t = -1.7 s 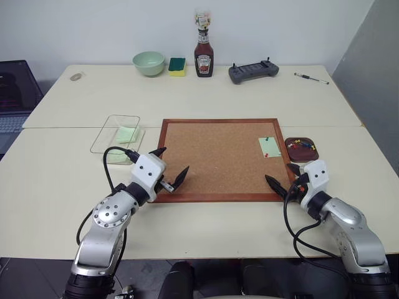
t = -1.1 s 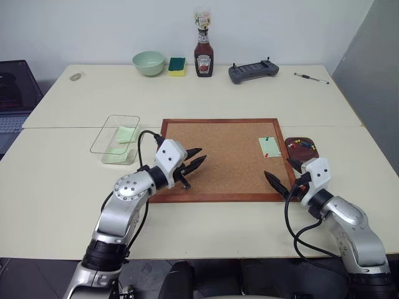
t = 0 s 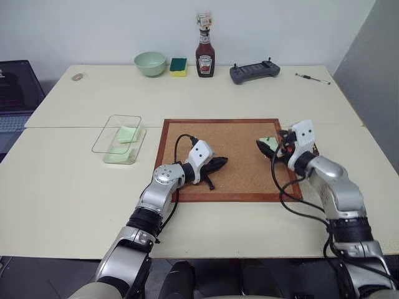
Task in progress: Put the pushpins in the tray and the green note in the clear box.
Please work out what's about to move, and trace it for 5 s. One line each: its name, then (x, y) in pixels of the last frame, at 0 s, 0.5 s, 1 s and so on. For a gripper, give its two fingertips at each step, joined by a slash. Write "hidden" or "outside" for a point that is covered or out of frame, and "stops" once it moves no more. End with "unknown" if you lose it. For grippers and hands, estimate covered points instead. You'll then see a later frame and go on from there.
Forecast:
left gripper: (227, 158)/(228, 160) (228, 158)/(229, 160) (229, 159)/(229, 161) (229, 160)/(230, 162) (230, 161)/(231, 163) (232, 163)/(233, 165) stops
right gripper: (256, 141)/(279, 131) (260, 140)/(276, 134) (265, 139)/(270, 137) (266, 136)/(269, 135) (272, 130)/(274, 129) (294, 136)/(296, 134) (304, 146)/(307, 144) (299, 149)/(305, 145) (281, 156)/(296, 149) (273, 158)/(287, 151) (277, 156)/(284, 153)

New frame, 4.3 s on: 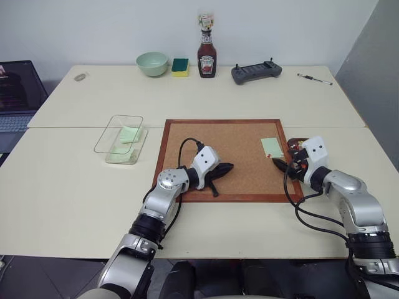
right gripper: (272, 159)/(288, 151) (276, 157)/(285, 152) (279, 155)/(281, 154) (290, 151)/(292, 150) (300, 147)/(302, 145) (304, 146)/(311, 142) (299, 147)/(313, 141) (273, 158)/(292, 147) (259, 162)/(276, 151) (264, 157)/(270, 153) (266, 148)/(269, 146)

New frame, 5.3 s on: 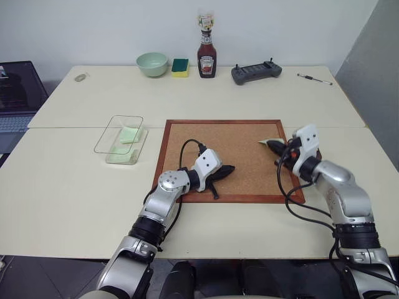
green paper note: (272, 143) (271, 138) (267, 138) (260, 140) (252, 142) (246, 143) stops
left gripper: (234, 166)/(235, 168) (234, 165)/(236, 168) (227, 148)/(236, 163) (233, 142)/(241, 158) (239, 136)/(246, 153) (244, 133)/(249, 147) (247, 143)/(250, 147) (249, 147)/(250, 149) (247, 145)/(248, 145) (245, 143)/(247, 144) (243, 144)/(245, 145)
right gripper: (267, 143)/(268, 141) (264, 136)/(266, 134) (259, 136)/(261, 135) (254, 137)/(255, 135) (248, 138)/(249, 136) (243, 138)/(244, 136) (243, 138)/(244, 136) (245, 134)/(246, 132) (249, 130)/(251, 128) (256, 125)/(257, 123) (277, 126)/(279, 123)

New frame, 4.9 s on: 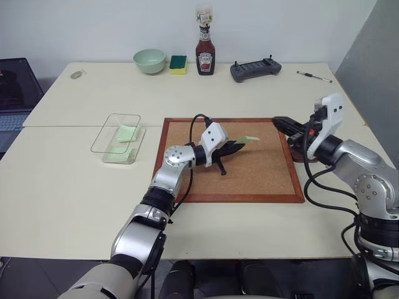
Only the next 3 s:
green paper note: (246, 140) (244, 142) (246, 143) (245, 141) (180, 118) (127, 114) (107, 120)
left gripper: (244, 143)/(246, 145) (242, 145)/(244, 146) (243, 145)/(245, 146) (243, 144)/(244, 145) (180, 122)/(182, 122) (127, 118)/(129, 119) (107, 125)/(109, 125)
right gripper: (272, 120)/(273, 118) (299, 148)/(300, 146) (298, 151)/(301, 148) (289, 147)/(310, 137) (230, 149)/(245, 129) (196, 160)/(204, 134) (188, 166)/(194, 139)

